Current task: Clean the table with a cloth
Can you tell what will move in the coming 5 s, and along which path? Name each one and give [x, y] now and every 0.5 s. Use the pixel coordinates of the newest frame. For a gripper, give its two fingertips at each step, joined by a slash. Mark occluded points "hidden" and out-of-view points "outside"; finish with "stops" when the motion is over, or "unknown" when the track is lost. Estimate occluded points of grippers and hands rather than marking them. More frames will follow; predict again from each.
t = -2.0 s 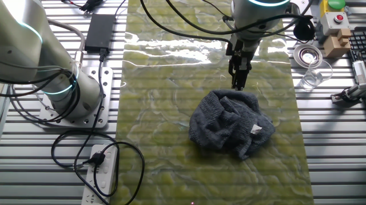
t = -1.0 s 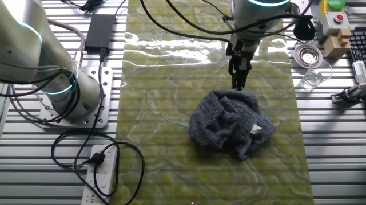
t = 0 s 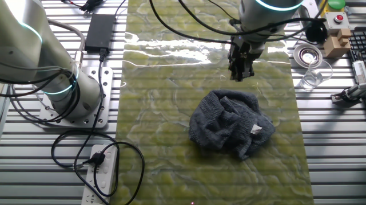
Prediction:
dark grey cloth: [230, 122] [230, 122] [230, 122] [230, 122] [230, 122] [230, 122] [230, 122] [230, 123] [231, 121] [233, 117] [234, 114]
black robot gripper: [233, 79]/[240, 81] [230, 86]/[236, 91] [227, 94]/[232, 100] [224, 102]/[229, 109] [225, 107]/[230, 114] [227, 110]/[232, 118] [225, 114]/[229, 120] [223, 117]/[227, 122] [222, 115]/[226, 119] [223, 107]/[226, 110] [227, 103]/[230, 106]

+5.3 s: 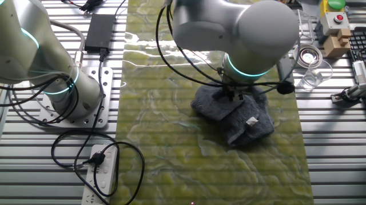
dark grey cloth: [235, 112] [235, 112] [235, 112] [235, 112] [235, 112] [236, 112] [237, 111] [243, 106] [244, 94] [245, 82] [242, 72]
black robot gripper: [229, 100]/[232, 103] [232, 96]/[235, 99] [233, 95]/[236, 98] [233, 95]/[236, 98] [234, 95]/[237, 97] [236, 95]/[238, 97] [237, 93]/[240, 96] [245, 85]/[248, 88] [243, 73]/[246, 76] [241, 61]/[244, 64] [235, 53]/[238, 56]

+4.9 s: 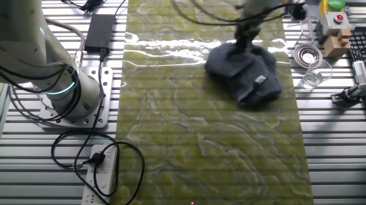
dark grey cloth: [245, 72] [231, 71] [223, 77] [218, 81] [214, 79] [210, 76] [210, 76] [210, 76] [204, 67] [197, 58] [193, 51]
black robot gripper: [240, 51]/[242, 54] [215, 59]/[218, 62] [206, 72]/[209, 74] [201, 79]/[205, 81] [196, 72]/[199, 75] [191, 67]/[195, 69] [194, 64]/[197, 67] [196, 63]/[199, 65] [190, 50]/[194, 53] [185, 38]/[189, 40] [183, 29]/[186, 32]

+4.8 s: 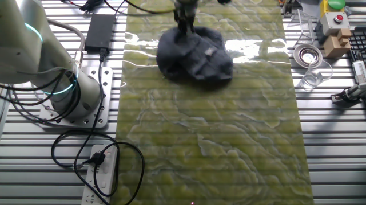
dark grey cloth: [194, 55] [192, 46] [192, 44] [193, 45] [193, 45] [190, 38] [186, 27] [190, 25] [193, 26] [197, 28] [200, 29]
black robot gripper: [183, 33]/[186, 35] [183, 24]/[186, 26] [186, 23]/[189, 25] [188, 22]/[191, 25] [188, 22]/[192, 24] [186, 14]/[189, 16] outside outside outside outside [204, 4]/[207, 6]

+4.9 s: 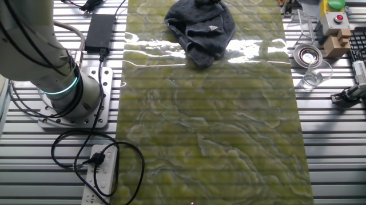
dark grey cloth: [200, 29] [200, 29] [200, 29] [200, 29] [200, 29] [200, 29] [208, 29] [216, 30] [223, 32] [230, 34] [231, 35]
black robot gripper: [204, 4]/[207, 6] [204, 4]/[207, 6] [204, 4]/[207, 6] [204, 4]/[207, 6] [204, 4]/[207, 6] [203, 4]/[206, 6] [218, 4]/[221, 6] [232, 5]/[235, 7] [244, 8]/[246, 10] [254, 11]/[257, 14] [255, 12]/[258, 14]

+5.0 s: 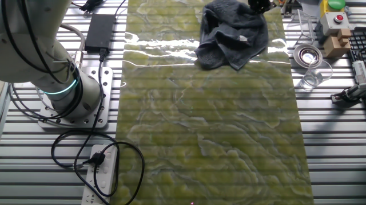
dark grey cloth: [231, 35] [231, 35] [231, 35] [232, 35] [235, 39] [239, 43] [243, 47] [240, 52] [237, 55] [231, 56] [226, 56]
black robot gripper: [255, 12]/[258, 14] [255, 12]/[258, 14] [255, 12]/[258, 15] [257, 13]/[260, 15] [262, 19]/[265, 22] [267, 26]/[270, 28] [272, 33]/[274, 35] [269, 40]/[272, 42] [265, 43]/[268, 46] [258, 44]/[261, 46] [253, 42]/[256, 44]

